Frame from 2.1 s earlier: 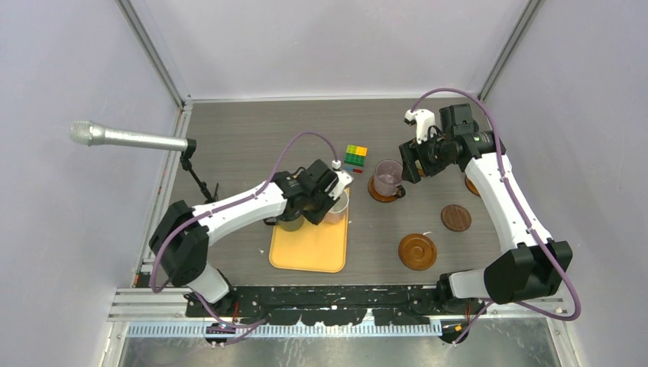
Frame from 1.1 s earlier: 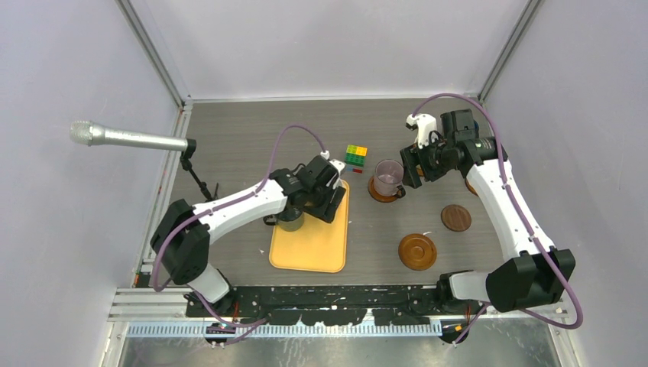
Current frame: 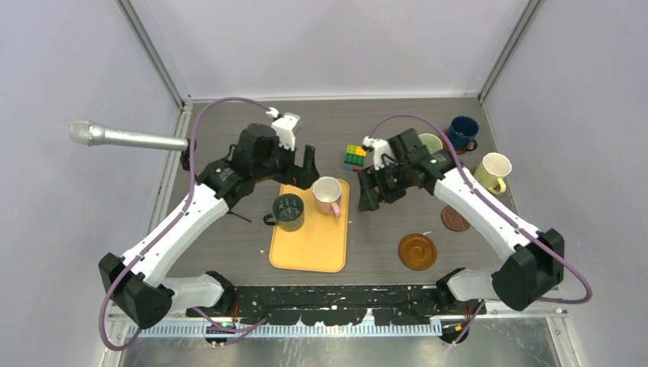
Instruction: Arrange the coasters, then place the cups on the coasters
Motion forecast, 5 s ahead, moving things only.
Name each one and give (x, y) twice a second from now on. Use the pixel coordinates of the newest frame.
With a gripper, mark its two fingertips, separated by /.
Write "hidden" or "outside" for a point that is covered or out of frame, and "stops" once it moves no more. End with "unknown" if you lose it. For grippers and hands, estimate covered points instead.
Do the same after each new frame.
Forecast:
pink mug: (327, 196) (327, 196) (327, 193) (334, 184) (376, 171) (457, 158) (474, 183) (464, 202) (464, 206) stops
robot's left gripper: (290, 165)/(318, 175) (271, 170)/(300, 175) (274, 173)/(302, 180) (276, 174)/(304, 182) (285, 167)/(311, 177) (297, 160)/(323, 172) (296, 158)/(322, 170) (291, 159)/(318, 172) stops
robot's right gripper: (360, 208)/(377, 200) (333, 217)/(349, 209) (334, 212)/(343, 207) (341, 204)/(345, 201) (375, 176)/(379, 173) (463, 174)/(467, 174) (478, 208)/(482, 207) (474, 218)/(478, 217) (474, 222)/(478, 220) (474, 223)/(478, 221) (470, 233)/(482, 226)

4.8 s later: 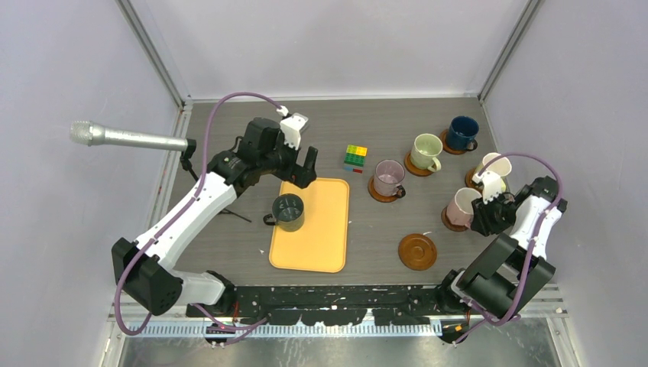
dark grey-green mug: (287, 213) (287, 213) (287, 213) (287, 213) (307, 217) (311, 198) hidden (322, 193) stops
robot's left gripper: (290, 162)/(315, 176) (288, 168)/(312, 185) (260, 192)/(276, 215) (258, 213)/(265, 230) (285, 227)/(287, 232) (297, 212)/(301, 215) (309, 215)/(323, 223) (329, 196)/(348, 209) (284, 161)/(309, 171) (273, 166)/(298, 176) (267, 166)/(293, 174)
robot's right gripper: (472, 227)/(479, 222) (475, 238)/(492, 225) (485, 207)/(505, 194) (469, 155)/(494, 146) (466, 148)/(492, 142) (458, 147)/(482, 142) (432, 147)/(455, 139) (414, 157)/(435, 151) (348, 197)/(363, 185) (329, 207)/(344, 195) (331, 207)/(342, 198)

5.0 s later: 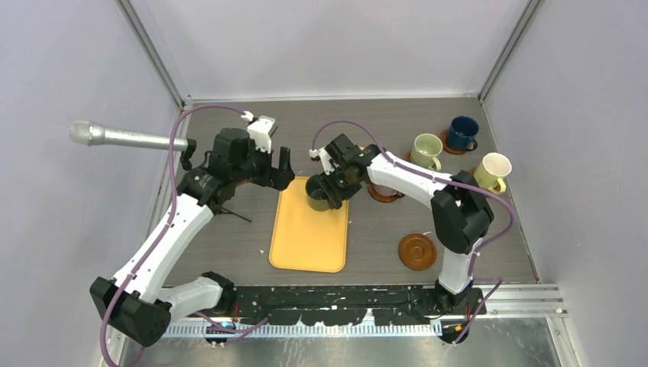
dark grey-green mug: (322, 193) (335, 198) (378, 207) (411, 234) (419, 242) stops
robot's left gripper: (267, 166)/(293, 175) (265, 165)/(292, 174) (272, 167)/(297, 178) (285, 171)/(309, 184) (292, 172)/(314, 187) stops
robot's right gripper: (331, 207)/(342, 198) (344, 206)/(345, 205) (395, 215)/(397, 212) (433, 246)/(433, 242) (441, 248)/(441, 244) (442, 251)/(442, 247) (445, 267)/(445, 247) (451, 240)/(452, 226) (453, 255)/(453, 252) (454, 243)/(454, 242) (451, 251)/(452, 250)

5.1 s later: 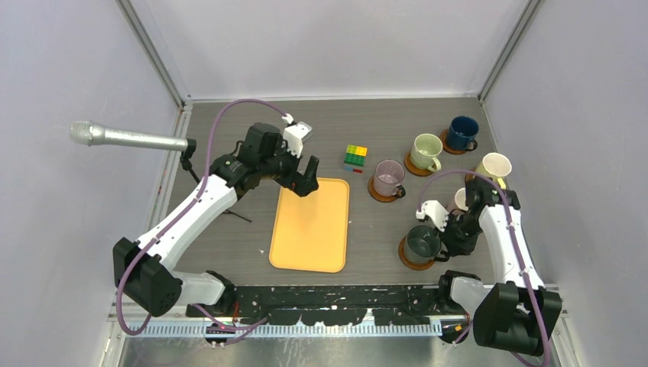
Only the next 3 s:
robot's left gripper: (295, 170)/(318, 186) (295, 170)/(318, 186) (295, 174)/(317, 190) (295, 170)/(317, 187) (284, 131)/(309, 143) (257, 139)/(284, 146) (253, 146)/(280, 153)
robot's right gripper: (450, 254)/(450, 253) (441, 260)/(442, 259) (440, 263)/(440, 262) (446, 246)/(448, 240) (431, 165)/(449, 151) (433, 145)/(455, 145) (431, 149)/(453, 150)

